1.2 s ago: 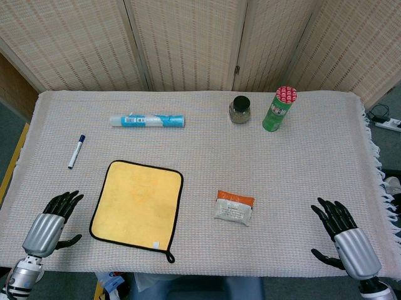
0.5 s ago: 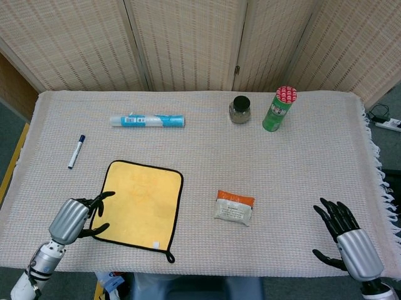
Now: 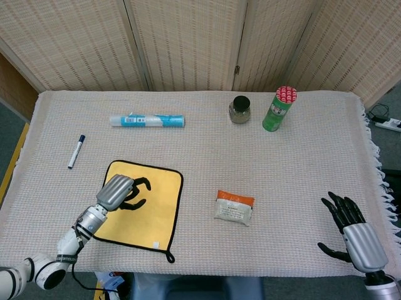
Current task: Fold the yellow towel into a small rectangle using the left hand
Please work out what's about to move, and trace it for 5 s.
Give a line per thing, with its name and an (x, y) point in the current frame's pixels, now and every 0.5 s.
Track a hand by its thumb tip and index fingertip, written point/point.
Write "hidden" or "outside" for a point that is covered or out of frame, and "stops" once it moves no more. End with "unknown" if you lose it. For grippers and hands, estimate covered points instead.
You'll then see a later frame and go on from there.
yellow towel with dark backing: (137, 206) (137, 206) (137, 206) (137, 206) (137, 206) (137, 206) (137, 207) (136, 215) (134, 222) (133, 224) (133, 226)
left hand: (145, 200)/(150, 189) (152, 178)/(156, 166) (150, 170)/(153, 160) (149, 170)/(151, 163) (147, 169)/(149, 166) (147, 170)/(149, 168) (148, 174)/(149, 172) (136, 206)/(137, 204) (135, 230)/(136, 227) (132, 238)/(133, 235) (128, 245)/(130, 242)
right hand: (318, 244)/(322, 199) (325, 237)/(332, 192) (329, 235)/(337, 189) (331, 234)/(340, 189) (331, 234)/(339, 189) (329, 235)/(338, 190) (326, 239)/(333, 193) (321, 247)/(326, 201) (316, 253)/(320, 207) stops

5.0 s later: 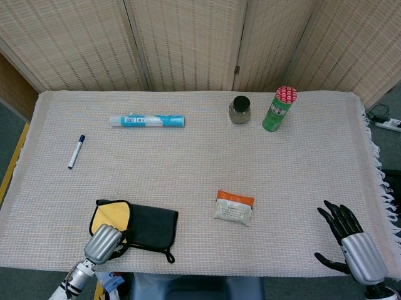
left hand: (128, 245)/(130, 242) (123, 238)/(127, 224) (115, 207)/(119, 199) (120, 204)/(126, 195) (129, 205)/(134, 199) (128, 204)/(132, 199) (124, 205)/(128, 201) (123, 204)/(125, 201) (113, 210)/(116, 207) (100, 226)/(102, 223) (88, 230)/(96, 200)

